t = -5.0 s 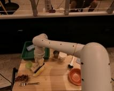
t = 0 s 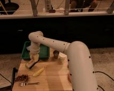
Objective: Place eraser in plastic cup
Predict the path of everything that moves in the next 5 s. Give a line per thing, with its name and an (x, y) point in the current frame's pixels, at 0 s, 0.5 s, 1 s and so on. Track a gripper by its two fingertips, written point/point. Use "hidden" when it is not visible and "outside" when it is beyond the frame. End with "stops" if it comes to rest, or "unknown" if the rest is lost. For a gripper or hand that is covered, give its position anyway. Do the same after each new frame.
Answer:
wooden eraser with black felt: (32, 64) (32, 63) (32, 63) (32, 63) (32, 62) (32, 62) (32, 62) (32, 62) stops
robot's right gripper: (33, 61)/(32, 60) (33, 61)/(32, 60) (33, 61)/(32, 59) (34, 60)/(32, 59) (33, 60)/(32, 59) (33, 59)/(32, 59) (33, 59)/(32, 58) stops

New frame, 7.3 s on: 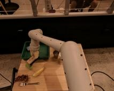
wooden eraser with black felt: (33, 60) (33, 60) (32, 60) (32, 60) (32, 60) (32, 59) (29, 59) (28, 61) (27, 63) (27, 64) (26, 64)
robot's right gripper: (33, 58)/(32, 57) (33, 57)/(32, 57) (33, 57)/(32, 57) (33, 57)/(32, 57) (33, 57)/(32, 56) (33, 57)/(32, 56) (29, 57)/(28, 56) (28, 59)/(27, 58) (27, 60)/(26, 59) (26, 62)/(25, 61) (29, 63)/(23, 59)

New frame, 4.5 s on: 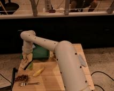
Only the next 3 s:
wooden eraser with black felt: (27, 64) (26, 64) (25, 63) (25, 62) (24, 63) stops
green plastic cup: (30, 66) (30, 66) (29, 66) (26, 67) (22, 69) (19, 70) (16, 70)
robot's right gripper: (26, 62)/(25, 61) (29, 63)/(23, 59) (31, 64)/(21, 58) (32, 64)/(22, 58) (32, 64)/(22, 58) stops

